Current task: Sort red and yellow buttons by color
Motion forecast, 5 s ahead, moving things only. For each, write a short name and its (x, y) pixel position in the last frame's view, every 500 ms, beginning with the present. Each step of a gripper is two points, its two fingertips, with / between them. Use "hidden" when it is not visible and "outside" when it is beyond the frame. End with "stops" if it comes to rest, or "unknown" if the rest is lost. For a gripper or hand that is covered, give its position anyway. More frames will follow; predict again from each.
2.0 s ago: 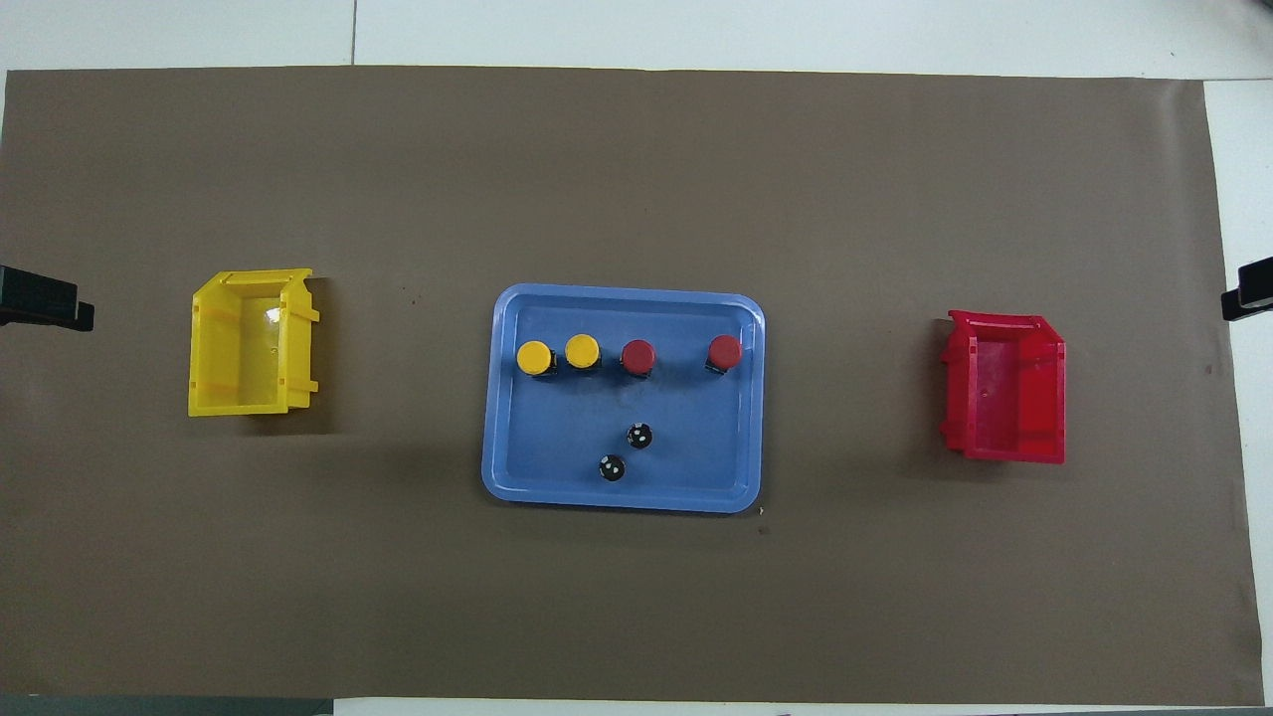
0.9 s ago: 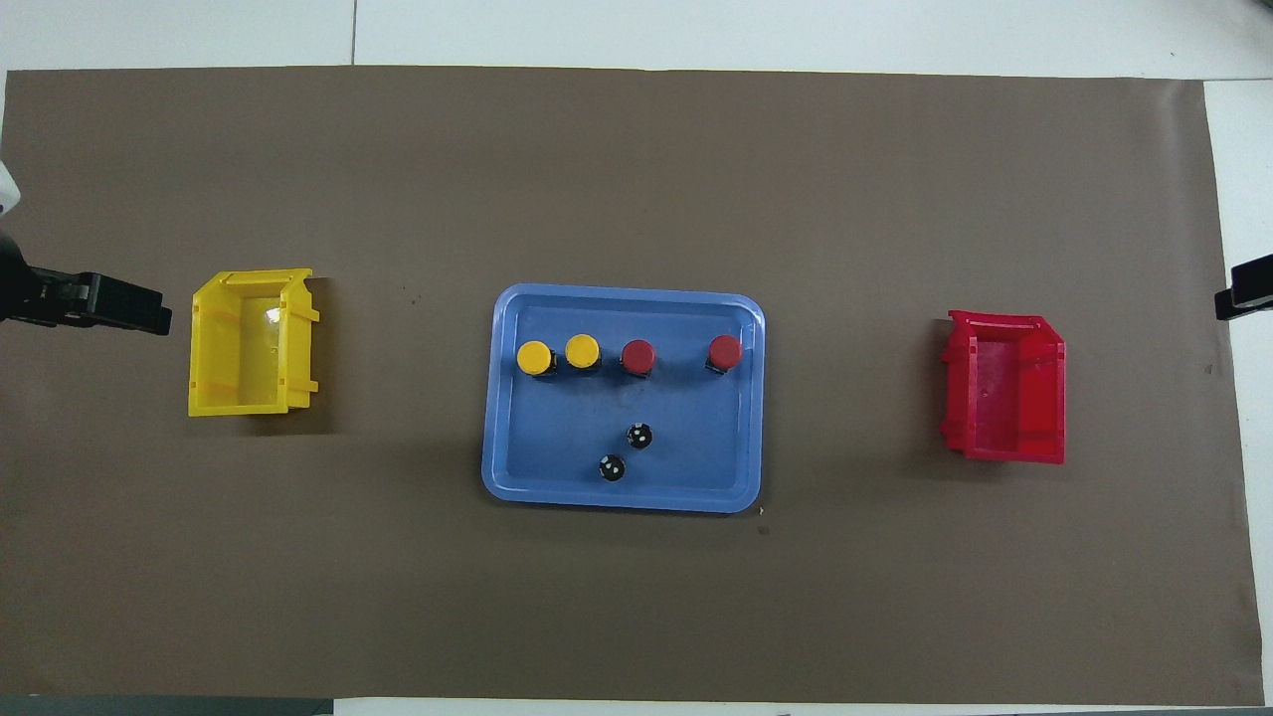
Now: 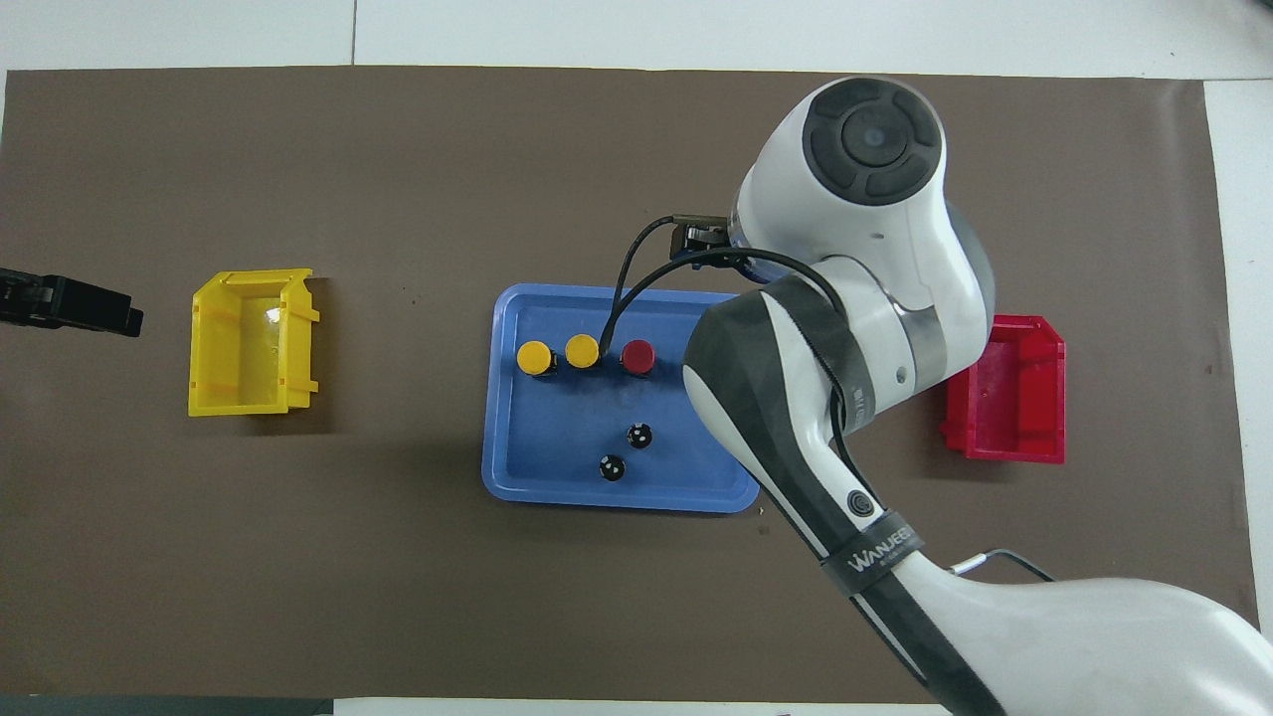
yellow button: (535, 358) (535, 358) (535, 358) (535, 358) (535, 358) (535, 358) (535, 358) (535, 358) hidden hidden (428, 356)
red button: hidden (724, 352) (724, 352) (747, 347) (895, 314) (1009, 364) (1019, 393) (1010, 406) (1006, 407) (1005, 408) hidden
robot's left gripper: (128, 321)/(22, 311) (97, 320)/outside (97, 320)/outside (96, 320)/outside (208, 297)/(104, 300) (511, 339)/(430, 354) (529, 340)/(479, 350) (543, 352)/(496, 363) (547, 351)/(500, 362) (544, 353)/(513, 361) (500, 346)/(464, 355)
robot's right gripper: (789, 267)/(704, 257) (765, 326)/(695, 321) (755, 343)/(704, 339) (740, 349)/(709, 347) (914, 298)/(877, 297) (1070, 351)/(1035, 355) (1055, 383)/(1022, 388) (1036, 396)/(1004, 401) (1035, 398)/(991, 406) (1092, 361)/(1040, 371) (1036, 281)/(965, 290)

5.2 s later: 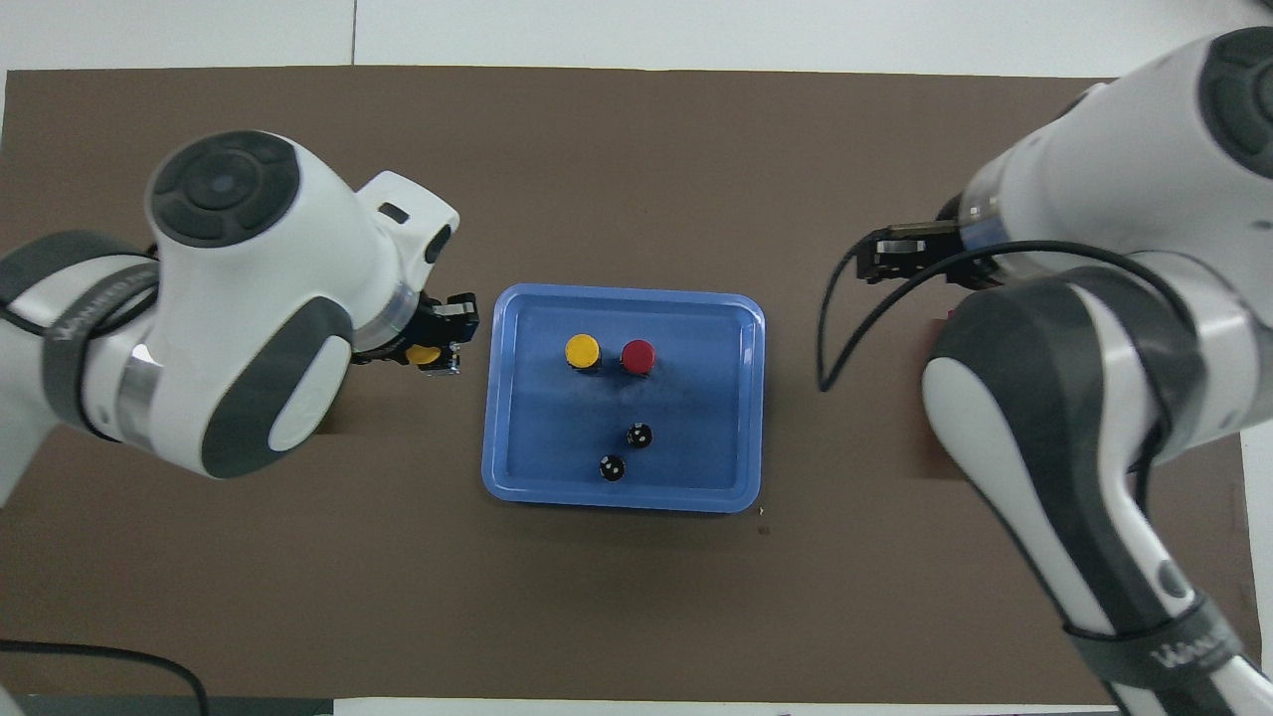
yellow button: (428, 356) (197, 329) (197, 340) (233, 356) (243, 364) (248, 367) (249, 368) (249, 368) hidden (249, 368) (249, 368)
red button: (639, 358) (639, 358) (639, 358) hidden hidden hidden hidden (980, 295) (1030, 319) (1014, 342) (1009, 346)
robot's left gripper: (436, 341)/(398, 349) (205, 315)/(166, 325) (200, 326)/(165, 334) (244, 348)/(210, 353) (258, 362)/(226, 366) (264, 356)/(217, 360) (181, 312)/(93, 315) (293, 309)/(200, 319) (560, 363)/(482, 376) (609, 338)/(538, 352) (589, 341)/(556, 348)
robot's right gripper: (940, 271)/(868, 272) (707, 321)/(645, 314) (675, 335)/(618, 328) (675, 348)/(620, 343) (674, 351)/(621, 346) (660, 354)/(629, 351) (759, 295)/(728, 293) (1017, 285)/(983, 286) (1055, 312)/(1025, 314) (1035, 333)/(1007, 336) (1027, 342)/(999, 346)

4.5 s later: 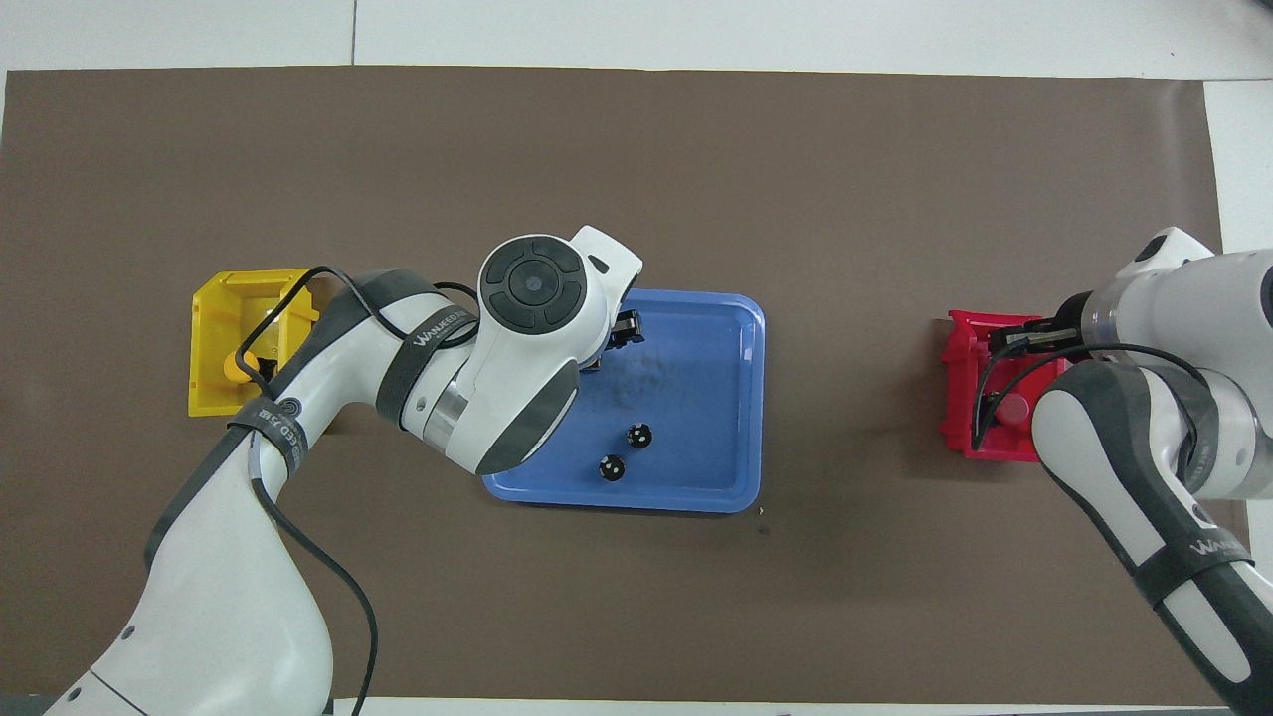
yellow button: hidden hidden (459, 320) (339, 287) (238, 267) (234, 281) (248, 299) stops
robot's left gripper: (609, 337)/(538, 351) (588, 341)/(557, 348) (556, 336)/(523, 344) (329, 267)/(292, 274) (223, 250)/(186, 258) (241, 268)/(206, 275) (254, 286)/(222, 293) (262, 291)/(220, 299) (244, 283)/(194, 292) (205, 250)/(121, 264) (149, 291)/(38, 287)
robot's right gripper: (1035, 334)/(1006, 338) (1025, 343)/(997, 347) (1028, 340)/(985, 346) (1082, 316)/(1033, 324) (1259, 299)/(1149, 313) outside/(1237, 322) outside/(1271, 323) outside/(1259, 322) stops

